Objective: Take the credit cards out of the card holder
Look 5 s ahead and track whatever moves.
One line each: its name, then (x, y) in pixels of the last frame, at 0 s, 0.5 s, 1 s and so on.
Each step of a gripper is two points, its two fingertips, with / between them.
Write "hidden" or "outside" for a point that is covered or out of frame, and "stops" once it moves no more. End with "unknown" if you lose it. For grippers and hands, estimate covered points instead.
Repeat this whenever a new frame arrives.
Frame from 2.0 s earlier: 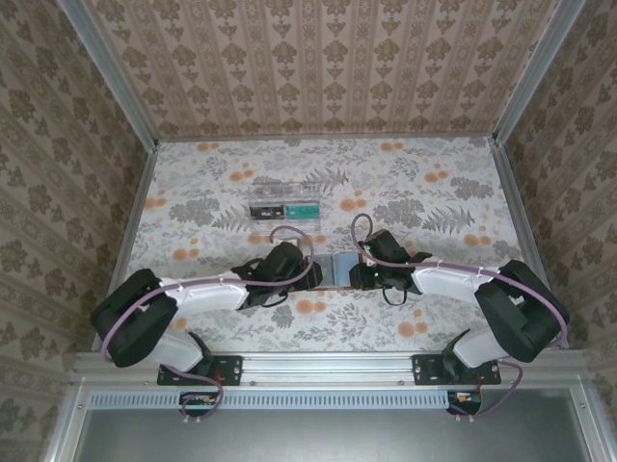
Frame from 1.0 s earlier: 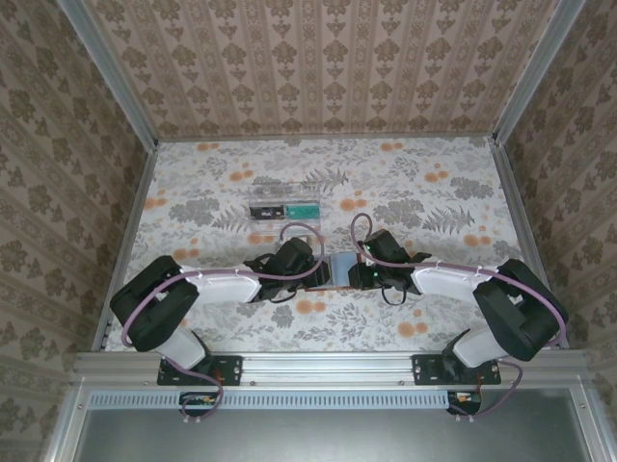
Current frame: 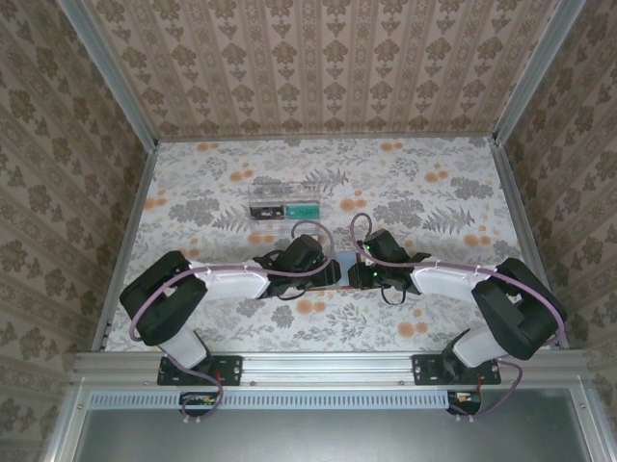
black credit card: hidden hidden hidden (326, 271) (326, 271) (326, 271) (326, 270) (327, 270) (329, 270) (333, 268) (346, 263)
robot's left gripper: (320, 275)/(336, 273) (338, 268)/(355, 267) (344, 267)/(360, 267) (313, 264)/(326, 263) (316, 273)/(316, 273) stops
robot's right gripper: (351, 279)/(358, 278) (358, 276)/(367, 276) (371, 268)/(381, 268) (357, 261)/(366, 261) (336, 267)/(343, 267) (331, 272)/(337, 273) (330, 271)/(336, 272) (332, 270)/(338, 271) (333, 271)/(336, 271) (340, 269)/(340, 269) (357, 263)/(357, 263)

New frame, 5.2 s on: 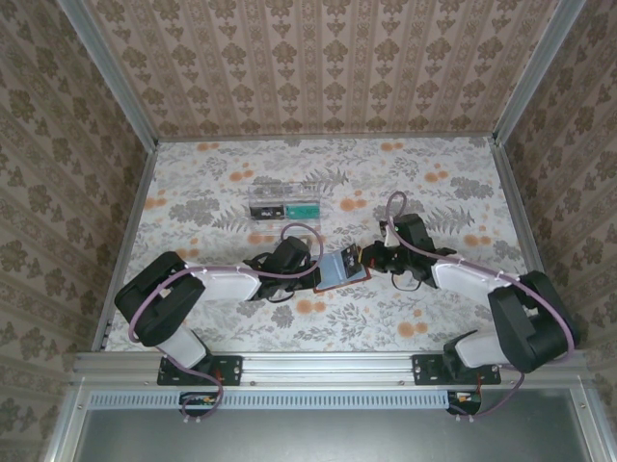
black credit card: (351, 261) (354, 255) (345, 238) (340, 233) (339, 233) (340, 232) (319, 232) (290, 218) hidden hidden hidden
robot's left gripper: (317, 277)/(317, 277) (316, 262)/(328, 260) (319, 249)/(327, 248) (326, 242)/(332, 240) (332, 238)/(334, 237) (333, 237)/(333, 237) (315, 237)/(315, 237) (278, 228)/(278, 228) (254, 220)/(254, 220) (262, 220)/(262, 220) (270, 212)/(270, 212)
robot's right gripper: (360, 259)/(360, 259) (363, 254)/(363, 254) (356, 238)/(356, 239) (352, 233)/(352, 233) (352, 233)/(352, 233) (351, 235)/(355, 237) (351, 237)/(369, 242) (358, 238)/(378, 240) (362, 240)/(382, 241) stops

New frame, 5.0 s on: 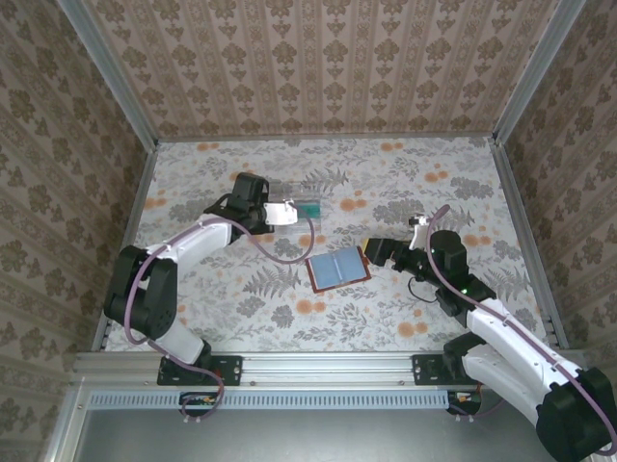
robot's left gripper: (270, 212)/(270, 212) (263, 211)/(263, 211) (265, 212)/(265, 212) (264, 205)/(266, 213) (264, 203)/(266, 212) (262, 196)/(265, 209) (262, 190)/(266, 203) (256, 178)/(265, 196) (214, 189)/(250, 205) (170, 235)/(208, 228) (172, 230)/(206, 224)
robot's right gripper: (365, 242)/(386, 243) (363, 242)/(385, 244) (363, 242)/(385, 243) (363, 242)/(384, 243) (362, 243)/(383, 245) (361, 243)/(382, 245) (361, 243)/(382, 244) (361, 243)/(382, 244) (367, 241)/(391, 243) (399, 223)/(435, 225) (419, 215)/(454, 218)

